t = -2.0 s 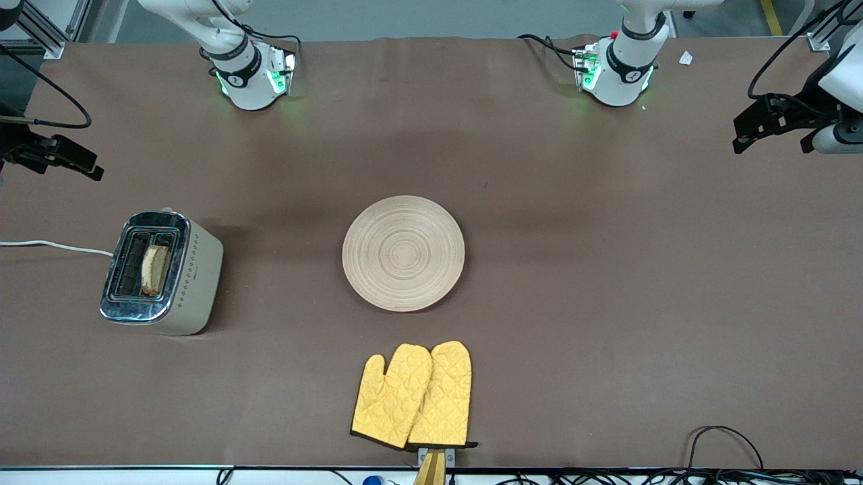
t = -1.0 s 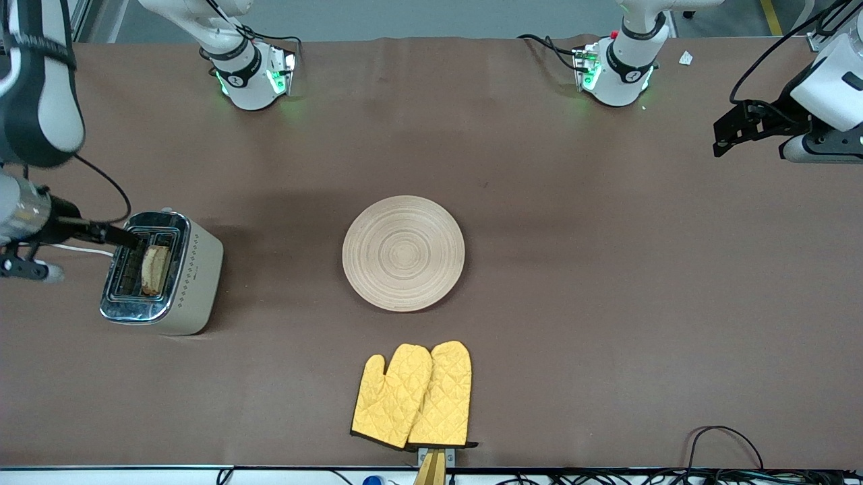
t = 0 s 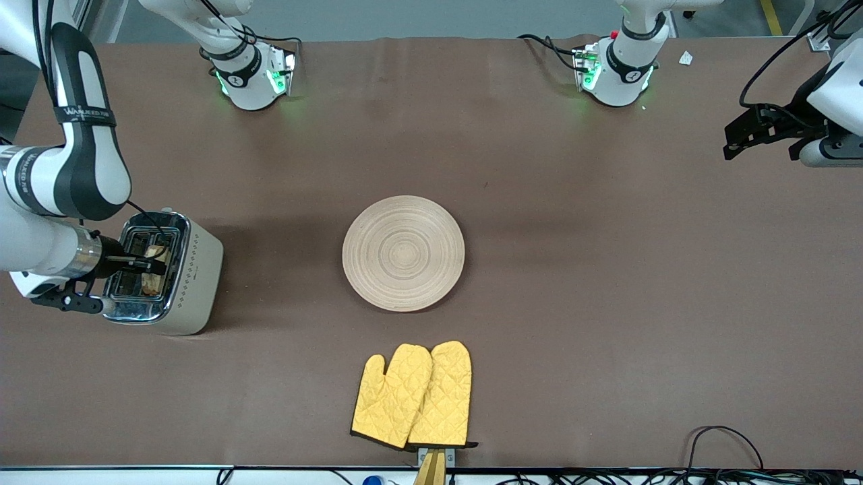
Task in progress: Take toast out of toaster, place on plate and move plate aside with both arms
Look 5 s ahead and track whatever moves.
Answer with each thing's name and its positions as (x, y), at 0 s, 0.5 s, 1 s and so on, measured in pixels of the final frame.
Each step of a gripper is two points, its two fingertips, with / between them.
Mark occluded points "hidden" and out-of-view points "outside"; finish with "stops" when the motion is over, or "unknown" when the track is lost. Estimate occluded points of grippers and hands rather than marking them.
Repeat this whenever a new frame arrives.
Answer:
slice of toast: (160, 271) (159, 271) (171, 250) (283, 234) (380, 243) (400, 249) (402, 251) (391, 255) (379, 256) stops
robot's left gripper: (727, 155)/(787, 156) (727, 155)/(787, 156) (742, 157)/(802, 155) (742, 157)/(802, 156) (749, 158)/(808, 155) (753, 158)/(813, 155) (744, 156)/(803, 155) (736, 156)/(796, 156) (736, 156)/(796, 156) (711, 164)/(764, 167) (621, 236)/(655, 244)
robot's right gripper: (137, 265)/(161, 269) (150, 268)/(154, 269) (128, 240)/(133, 241) (274, 220)/(278, 221) (389, 232)/(392, 232) (392, 239)/(395, 240) (398, 243)/(401, 243) (369, 250)/(372, 251) (345, 251)/(359, 254) (271, 252)/(304, 255) (166, 258)/(211, 261)

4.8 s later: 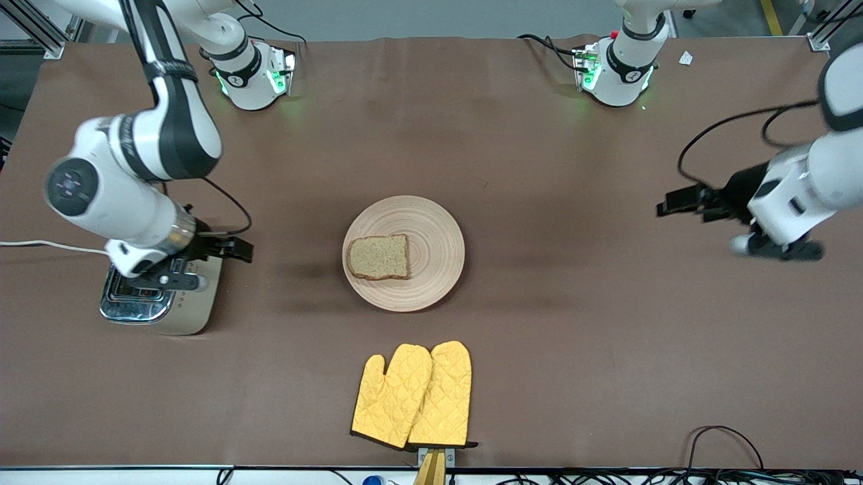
slice of toast: (379, 256) (379, 256) (379, 256) (379, 256) (379, 256) (379, 257) (387, 286) (475, 320) (554, 334) (598, 306) (610, 307)
round wooden plate: (403, 253) (403, 253) (403, 253) (403, 253) (403, 253) (404, 254) (412, 276) (499, 307) (579, 319) (623, 293) (634, 297)
robot's left gripper: (658, 211)/(699, 217) (560, 250)/(589, 261) (504, 262)/(519, 272) (468, 257)/(479, 263) (456, 253)/(464, 257) (453, 254)/(455, 255) (466, 270)/(468, 271) (543, 299)/(545, 299) (643, 291)/(644, 290) (676, 276)/(677, 277) (688, 286)/(689, 287)
robot's right gripper: (207, 256)/(247, 258) (82, 239)/(130, 243) (25, 198)/(79, 201) (43, 197)/(98, 198) (43, 195)/(98, 196) (44, 193)/(99, 194) (53, 194)/(108, 194) (54, 194)/(109, 194) stops

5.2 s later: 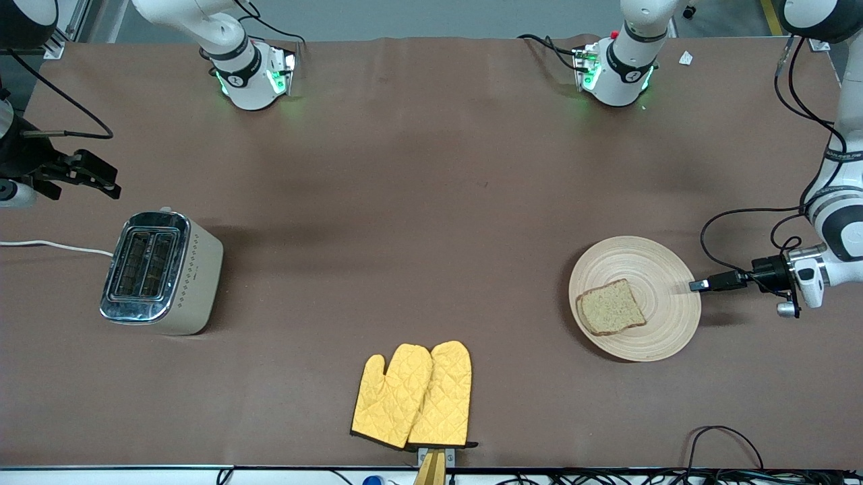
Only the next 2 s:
robot's left gripper: (691, 289)/(694, 290) (703, 309)/(716, 307) (673, 300)/(702, 292) (683, 246)/(733, 243) (732, 160)/(792, 158)

